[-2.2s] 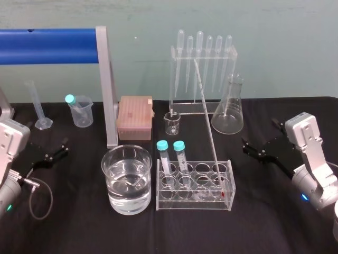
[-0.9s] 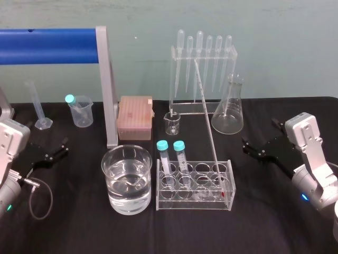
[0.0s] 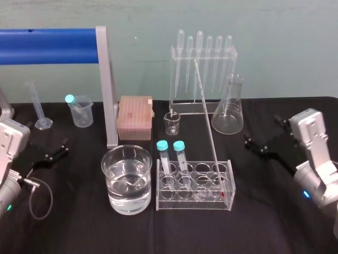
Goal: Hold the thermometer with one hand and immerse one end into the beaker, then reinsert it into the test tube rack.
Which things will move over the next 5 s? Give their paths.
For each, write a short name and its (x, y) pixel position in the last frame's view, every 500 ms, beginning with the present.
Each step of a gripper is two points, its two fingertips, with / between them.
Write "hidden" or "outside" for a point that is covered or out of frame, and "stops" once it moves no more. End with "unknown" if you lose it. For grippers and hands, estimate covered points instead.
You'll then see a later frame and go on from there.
robot's right gripper: (245, 133)/(273, 118) (259, 71)/(292, 65) (225, 45)/(254, 40) (201, 67)/(226, 63) (191, 79)/(214, 76) (184, 88)/(208, 82) (182, 91)/(206, 85) (181, 92)/(205, 86) (182, 92)/(205, 86) (185, 90)/(201, 86) (192, 89)/(197, 88)

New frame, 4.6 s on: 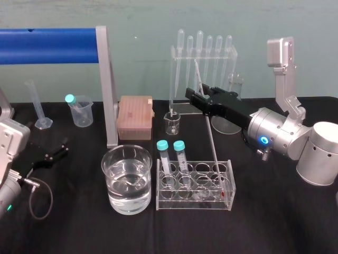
glass thermometer with red bulb: (209, 128) (209, 128) (209, 128) (211, 117) (216, 77) (191, 68) (160, 66) (134, 72) (115, 91) (115, 109) (116, 120)
robot's right gripper: (187, 90)/(200, 87) (194, 89)/(196, 89) (194, 89)/(196, 89) (198, 79)/(200, 79) (210, 36)/(211, 35) (192, 6)/(194, 5) outside (114, 29)/(116, 27) (99, 53)/(100, 51) (96, 73)/(97, 71) (95, 84)/(96, 82)

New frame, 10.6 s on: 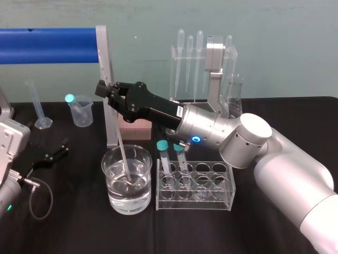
glass thermometer with red bulb: (117, 123) (116, 123) (115, 111) (140, 76) (198, 60) (228, 76) (230, 94) (228, 109) (221, 119) (217, 125) (217, 128)
robot's right gripper: (97, 86)/(98, 84) (97, 86)/(98, 84) (97, 77)/(98, 75) (114, 42)/(115, 39) (202, 2)/(204, 0) (228, 39)/(229, 38) (226, 57)/(228, 56) (223, 72)/(225, 70) (213, 82)/(215, 81) (209, 88)/(210, 87) (208, 91)/(209, 90)

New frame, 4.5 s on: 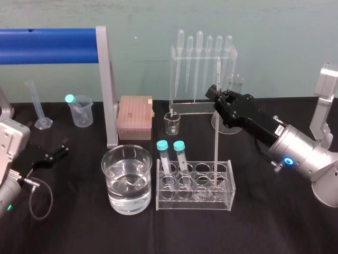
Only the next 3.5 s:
glass thermometer with red bulb: (217, 125) (217, 128) (217, 128) (206, 129) stops
robot's right gripper: (209, 88)/(210, 87) (208, 91)/(209, 90) (208, 91)/(210, 90) (203, 92)/(211, 86) (199, 95)/(215, 83) (211, 87)/(231, 76) (243, 109)/(270, 102) (237, 128)/(262, 122)

